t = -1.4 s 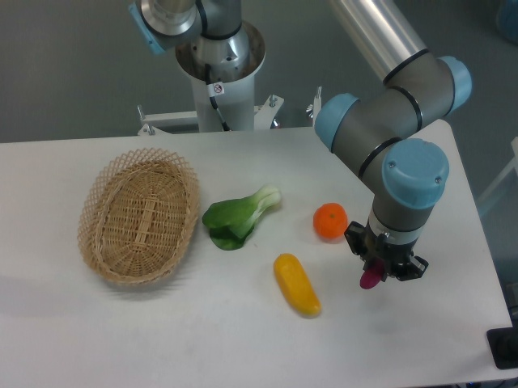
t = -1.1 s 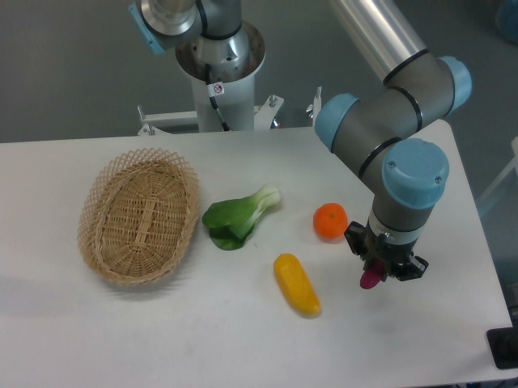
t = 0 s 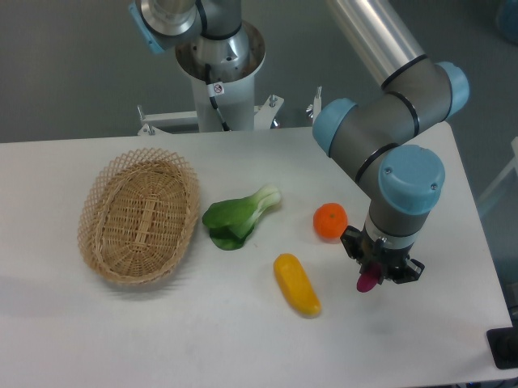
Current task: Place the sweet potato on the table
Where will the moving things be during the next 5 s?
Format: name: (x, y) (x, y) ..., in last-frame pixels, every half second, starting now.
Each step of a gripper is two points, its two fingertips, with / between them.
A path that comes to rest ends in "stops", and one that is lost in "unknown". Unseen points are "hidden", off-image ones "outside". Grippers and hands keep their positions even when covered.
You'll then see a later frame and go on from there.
purple sweet potato: (377, 268) (359, 277) (331, 284) (294, 292) (253, 302) (226, 307) (217, 309) stops
gripper: (378, 277)/(365, 270) (361, 286)/(348, 279) (336, 294)/(324, 287) (298, 300)/(286, 292) (250, 314)/(239, 306) (222, 317)/(210, 307) (228, 325)/(196, 298) (249, 323)/(214, 292) (332, 303)/(293, 272) (401, 276)/(362, 245) (431, 264)/(391, 233)

